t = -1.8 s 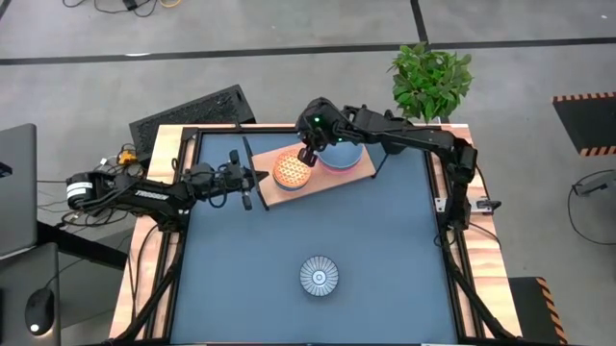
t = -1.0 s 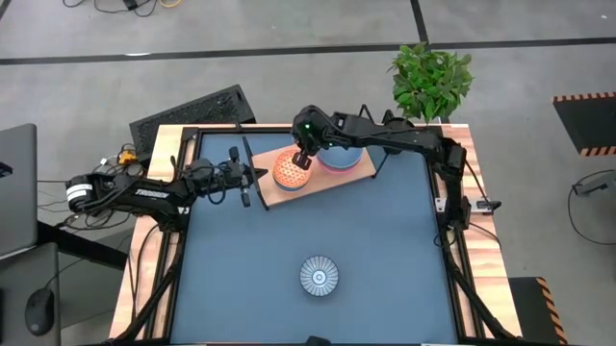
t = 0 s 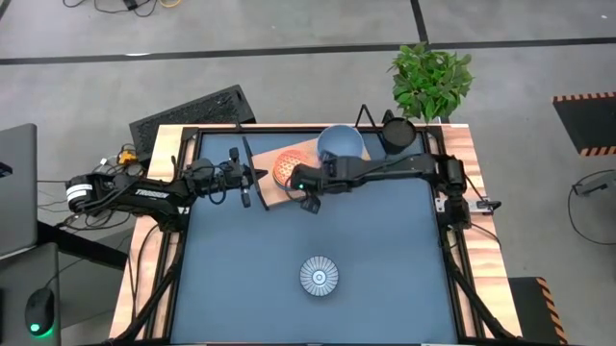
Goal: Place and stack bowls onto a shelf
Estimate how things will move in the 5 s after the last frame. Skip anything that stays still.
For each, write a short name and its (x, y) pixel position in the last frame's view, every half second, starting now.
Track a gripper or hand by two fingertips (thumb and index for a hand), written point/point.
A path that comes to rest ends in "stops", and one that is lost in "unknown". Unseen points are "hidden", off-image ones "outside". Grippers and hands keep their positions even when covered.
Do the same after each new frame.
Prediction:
robot's right gripper: (313, 179)/(313, 178) (318, 185)/(318, 185) (306, 184)/(306, 184) (302, 188)/(302, 187) (301, 191)/(302, 191) (301, 191)/(301, 190) (298, 190)/(298, 189) (290, 168)/(290, 168) (292, 144)/(292, 143) (292, 141)/(292, 140) (287, 146)/(287, 146)

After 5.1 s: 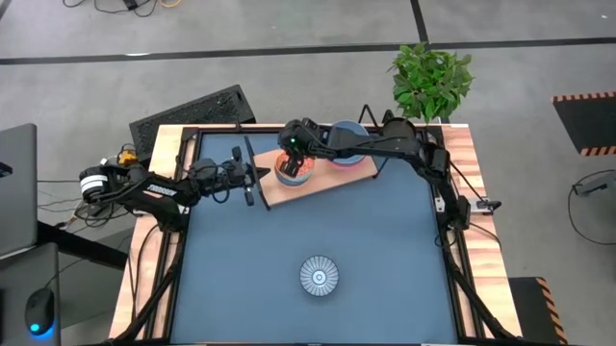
robot's right gripper: (286, 147)/(286, 146) (293, 151)/(293, 151) (279, 171)/(279, 171) (279, 175)/(279, 175) (301, 161)/(301, 161) (301, 153)/(301, 153) (302, 140)/(302, 139) (297, 145)/(297, 144) (289, 141)/(289, 140) (281, 144)/(281, 144) (282, 147)/(282, 147)

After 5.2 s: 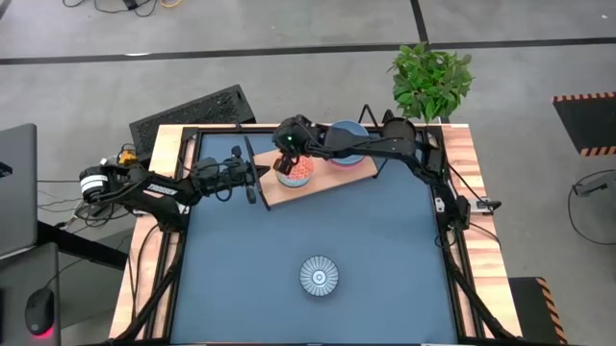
robot's right gripper: (278, 144)/(278, 144) (271, 159)/(271, 159) (275, 157)/(275, 157) (274, 158)/(274, 157) (275, 161)/(276, 161) (278, 161)/(278, 161) (278, 158)/(278, 158) (304, 170)/(305, 170) (300, 163)/(300, 162) (280, 151)/(280, 151) (283, 153)/(283, 153)

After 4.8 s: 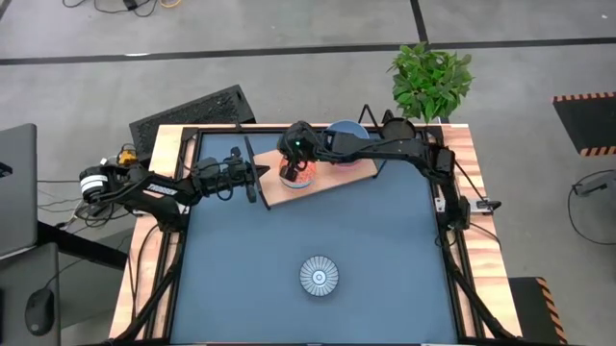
blue and white striped bowl: (319, 276) (319, 276) (319, 276) (319, 276) (319, 276) (319, 276) (319, 276) (319, 276) (322, 270) (326, 254) (315, 205)
robot's left gripper: (269, 168)/(269, 168) (269, 167)/(269, 167) (269, 167)/(269, 167) (269, 168)/(269, 168) (270, 170)/(270, 170) (270, 183)/(271, 187) (255, 189)/(258, 193) (249, 195)/(251, 199) stops
robot's right gripper: (282, 151)/(282, 151) (282, 151)/(282, 151) (284, 152)/(284, 152) (291, 160)/(291, 159) (327, 221)/(327, 217) (327, 242)/(329, 229) (325, 248)/(326, 236) (323, 265)/(323, 254) (324, 253)/(324, 251) (326, 243)/(326, 242) (314, 176)/(314, 176)

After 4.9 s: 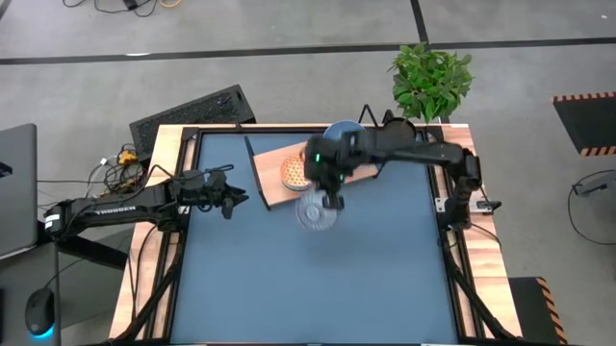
blue and white striped bowl: (316, 210) (310, 185) (305, 159) (303, 163) stops
robot's right gripper: (317, 194)/(316, 193) (309, 126)/(309, 126) (305, 141)/(305, 140) (304, 144)/(304, 144) (301, 152)/(301, 152) (297, 153)/(296, 146) (288, 143)/(289, 132) (279, 137)/(282, 131) (293, 140)/(296, 136) (291, 145)/(293, 142) (288, 145)/(289, 142)

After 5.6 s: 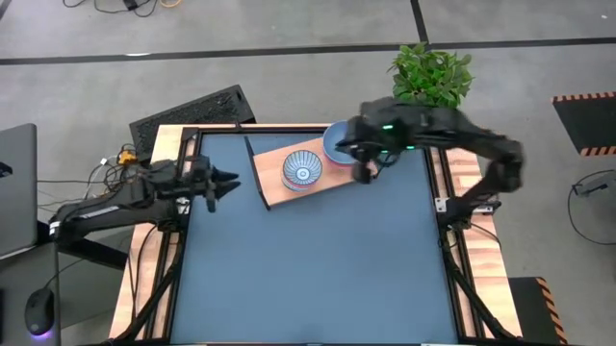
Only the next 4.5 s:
human hand: outside outside outside outside outside (18, 337)/(38, 321) (18, 323)/(39, 304) (18, 341)/(23, 307) stops
robot's left gripper: (240, 177)/(241, 183) (213, 167)/(215, 173) (237, 182)/(239, 188) (242, 192)/(242, 199) (243, 195)/(242, 202) (243, 196)/(243, 202) (243, 196)/(243, 202) (240, 185)/(242, 192) stops
robot's right gripper: (332, 148)/(333, 144) (368, 160)/(369, 157) (369, 181)/(370, 178) (372, 188)/(372, 185) (371, 188)/(372, 186) (373, 196)/(373, 194) stops

